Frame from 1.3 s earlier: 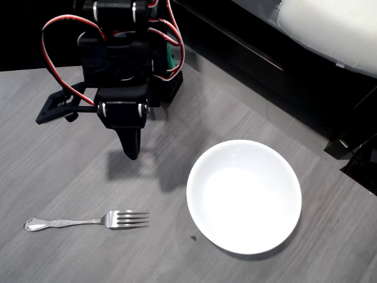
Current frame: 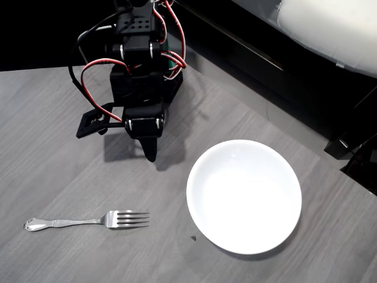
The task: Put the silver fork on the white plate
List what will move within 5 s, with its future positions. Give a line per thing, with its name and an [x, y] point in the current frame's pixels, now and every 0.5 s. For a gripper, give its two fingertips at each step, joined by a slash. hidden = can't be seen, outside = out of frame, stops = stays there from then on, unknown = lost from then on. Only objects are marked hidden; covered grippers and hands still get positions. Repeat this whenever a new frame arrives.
silver fork: [87, 221] [87, 221] [87, 221] [87, 221] [87, 221] [86, 223] [86, 223] [87, 223] [88, 221] [87, 216] [156, 202]
gripper: [152, 159]/[152, 159] [150, 160]/[150, 160] [105, 178]/[104, 182] [107, 201]/[107, 225] [113, 207]/[114, 240] [110, 215]/[110, 244] [111, 216]/[112, 234] [113, 214]/[113, 225] [114, 210]/[115, 219] [108, 208]/[108, 217] [174, 185]/[177, 194]

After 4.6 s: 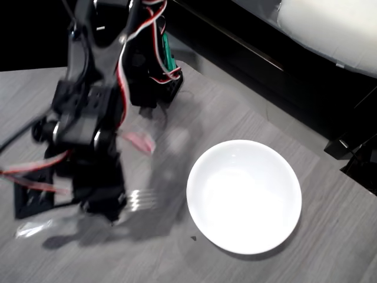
silver fork: [87, 215] [164, 203] [205, 204] [211, 213] [221, 225] [226, 221] stops
gripper: [113, 205]/[114, 214] [189, 181]/[194, 189] [223, 187]/[229, 194] [235, 196]/[241, 203] [240, 198]/[256, 216] [229, 194]/[249, 220] [147, 177]/[147, 179] [149, 166]/[149, 166] [147, 166]/[147, 166] [146, 161]/[146, 161] [146, 160]/[146, 160]

